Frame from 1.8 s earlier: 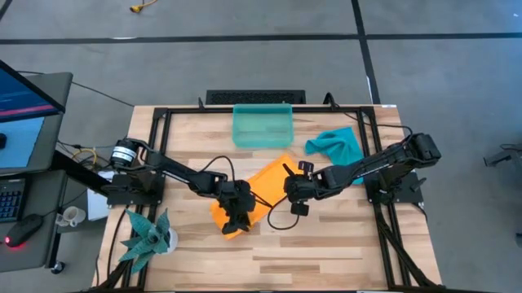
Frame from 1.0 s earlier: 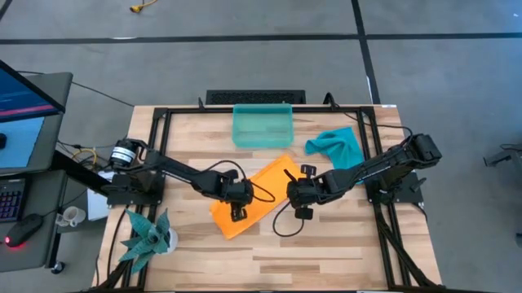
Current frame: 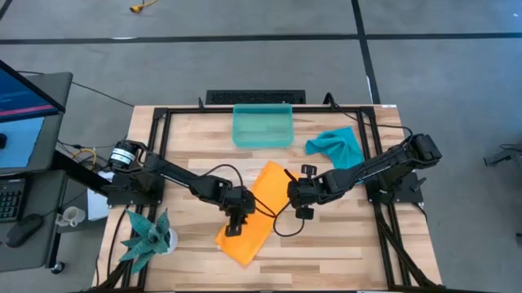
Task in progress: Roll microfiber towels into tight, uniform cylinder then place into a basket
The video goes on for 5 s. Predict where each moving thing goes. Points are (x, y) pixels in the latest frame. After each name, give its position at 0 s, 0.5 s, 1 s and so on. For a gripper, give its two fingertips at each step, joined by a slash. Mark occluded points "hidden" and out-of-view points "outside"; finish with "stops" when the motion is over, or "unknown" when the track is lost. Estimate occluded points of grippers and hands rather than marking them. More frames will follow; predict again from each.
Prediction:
robot's left gripper: (249, 217)/(248, 223) (263, 195)/(262, 200) (260, 191)/(260, 197) (259, 189)/(259, 194) (251, 191)/(254, 195) (244, 185)/(246, 190) (228, 176)/(231, 181) (221, 173)/(225, 178) (221, 169)/(225, 173) (223, 171)/(227, 176) (231, 182)/(234, 187)
robot's right gripper: (295, 195)/(296, 188) (298, 196)/(299, 190) (298, 197)/(299, 191) (299, 196)/(300, 189) (299, 196)/(300, 189) (297, 196)/(298, 189) (285, 198)/(286, 192) (273, 197)/(274, 191) (273, 195)/(274, 189) (280, 187)/(281, 181) (283, 194)/(283, 188)

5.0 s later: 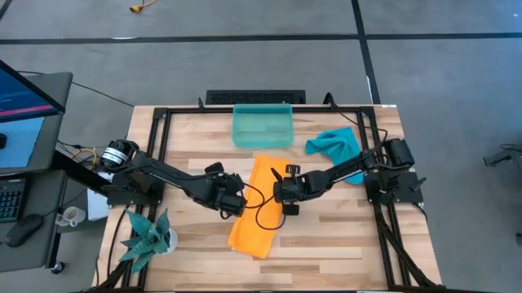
orange microfiber towel: (259, 205) (260, 207) (262, 206) (265, 200) (267, 195) (268, 194) (272, 199) (276, 207) stops
robot's left gripper: (231, 182)/(234, 187) (245, 205)/(245, 211) (261, 220)/(259, 225) (265, 197)/(268, 202) (271, 209)/(272, 214) (264, 205)/(265, 211) (270, 215)/(271, 220) (277, 218)/(277, 224) (274, 227)/(273, 234) (263, 254)/(260, 260) (265, 250)/(262, 256)
robot's right gripper: (283, 194)/(283, 188) (287, 199)/(287, 192) (295, 204)/(296, 197) (296, 203)/(296, 196) (296, 198)/(296, 191) (296, 198)/(297, 191) (301, 203)/(302, 196) (306, 214)/(307, 207) (305, 225)/(304, 218) (298, 251)/(297, 244) (288, 255)/(287, 248)

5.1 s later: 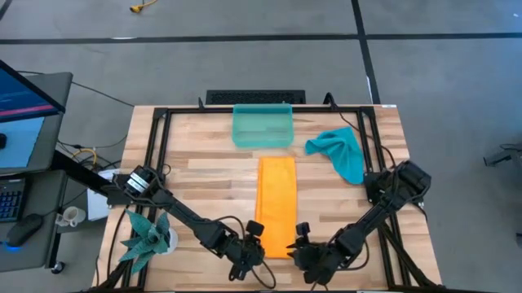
orange microfiber towel: (276, 207) (276, 207) (276, 207) (276, 207) (276, 207) (276, 208) (277, 209) (276, 212) (276, 219) (275, 219) (275, 211)
robot's left gripper: (264, 250)/(262, 256) (264, 248)/(262, 256) (265, 248)/(262, 259) (264, 244)/(261, 254) (263, 245)/(261, 252) (263, 248)/(262, 250) (262, 249)/(262, 250) (261, 252)/(260, 253) (259, 257)/(258, 258) (260, 254)/(259, 254) (262, 221)/(262, 221)
robot's right gripper: (288, 255)/(286, 248) (284, 256)/(283, 246) (286, 261)/(284, 250) (291, 261)/(287, 250) (292, 263)/(289, 253) (291, 263)/(289, 254) (291, 258)/(291, 258) (290, 261)/(290, 261) (290, 271)/(290, 270) (290, 259)/(290, 258) (292, 223)/(291, 222)

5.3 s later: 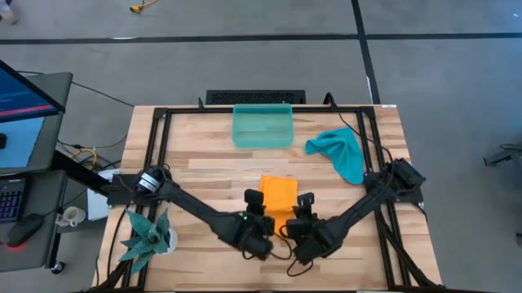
robot's left gripper: (265, 205)/(265, 205) (267, 190)/(267, 191) (268, 181)/(268, 182) (268, 181)/(268, 182) (268, 179)/(268, 183) (268, 181)/(268, 188) (258, 182)/(258, 189) (250, 201)/(250, 209) (241, 218)/(242, 225) (228, 192)/(230, 198) (235, 185)/(236, 188)
robot's right gripper: (294, 209)/(294, 208) (297, 198)/(297, 198) (297, 191)/(297, 191) (296, 191)/(296, 191) (295, 193)/(296, 191) (296, 193)/(298, 186) (317, 182)/(319, 175) (322, 194)/(326, 186) (328, 211)/(332, 202) (324, 206)/(328, 198) (320, 199)/(325, 192)

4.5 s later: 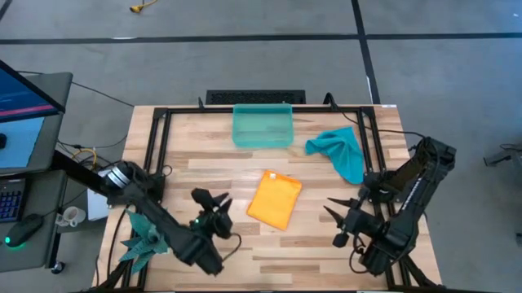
robot's left gripper: (228, 192)/(230, 198) (235, 185)/(236, 188) (258, 202)/(258, 205) (265, 202)/(265, 205) (263, 199)/(263, 202) (261, 206)/(260, 209) (256, 208)/(256, 210) (255, 211)/(255, 214) (253, 214)/(254, 216) (252, 216)/(253, 218) (256, 218)/(257, 220)
robot's right gripper: (324, 206)/(328, 198) (320, 199)/(325, 192) (317, 192)/(322, 186) (299, 199)/(302, 193) (288, 204)/(290, 198) (286, 213)/(287, 207) (288, 206)/(290, 201) (289, 204)/(290, 199) (290, 203)/(293, 198) (294, 193)/(297, 189) (295, 191)/(298, 186)

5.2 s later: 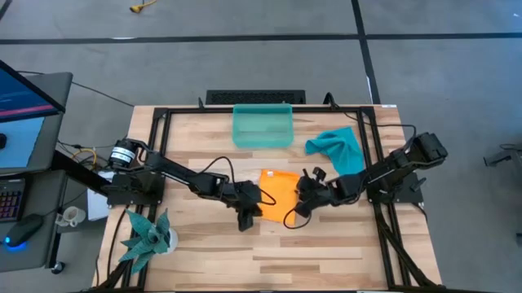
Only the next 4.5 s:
robot's right gripper: (294, 192)/(297, 187) (291, 196)/(293, 191) (291, 196)/(293, 191) (291, 196)/(293, 191) (292, 198)/(294, 192) (285, 213)/(286, 207) (291, 209)/(292, 203) (295, 215)/(296, 209) (301, 223)/(301, 216) (297, 221)/(298, 215)

